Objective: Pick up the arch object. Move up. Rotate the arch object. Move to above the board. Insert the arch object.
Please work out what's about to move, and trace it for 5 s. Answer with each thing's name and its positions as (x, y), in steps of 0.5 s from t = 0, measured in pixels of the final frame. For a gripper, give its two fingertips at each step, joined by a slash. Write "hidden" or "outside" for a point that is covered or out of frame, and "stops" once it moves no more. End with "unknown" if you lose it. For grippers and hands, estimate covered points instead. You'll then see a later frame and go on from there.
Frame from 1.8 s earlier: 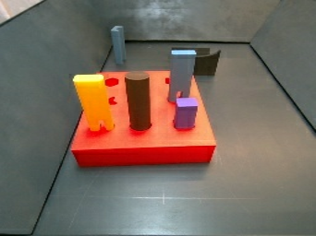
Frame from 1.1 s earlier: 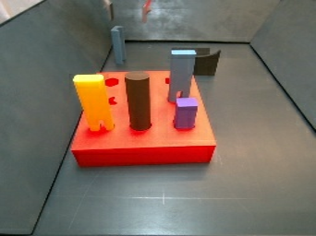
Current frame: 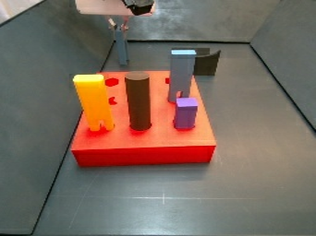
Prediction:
blue-gray arch block: (121, 46) (122, 46) (125, 36) (127, 26) (131, 17) (135, 6) (138, 0) (137, 8) (137, 28) (139, 50) (140, 54)
gripper: (130, 40)/(113, 39) (128, 40)/(116, 39) (130, 38)/(118, 37) (129, 23)/(117, 23) (141, 4)/(127, 5) outside outside outside (145, 20)/(130, 20) (146, 40)/(132, 40) (146, 48)/(133, 47)

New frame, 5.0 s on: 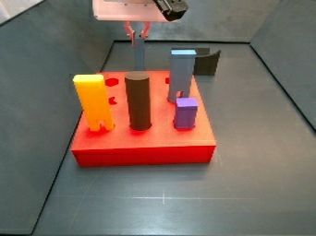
blue-gray arch block: (140, 54) (140, 54) (140, 54) (140, 54) (140, 54) (140, 54) (140, 54) (140, 54) (139, 53) (138, 51) (136, 32)
gripper: (146, 48)/(133, 47) (155, 45)/(125, 45) (154, 24)/(122, 24) (153, 27)/(123, 23) (150, 29)/(126, 22) (145, 30)/(131, 21) (140, 31)/(136, 20) (136, 34)/(138, 23) (137, 51)/(139, 39) (138, 53)/(139, 48) (134, 33)/(136, 28)

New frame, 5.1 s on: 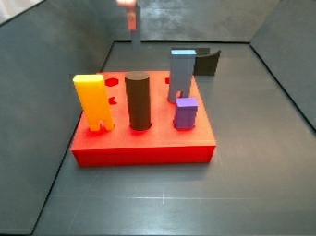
blue-gray arch block: (135, 28) (132, 4) hidden hidden hidden hidden hidden hidden (159, 0) (168, 23) (177, 46)
gripper: (134, 28)/(135, 23) (130, 4)/outside outside outside outside outside outside outside outside (194, 11)/(174, 11) (194, 44)/(176, 45)

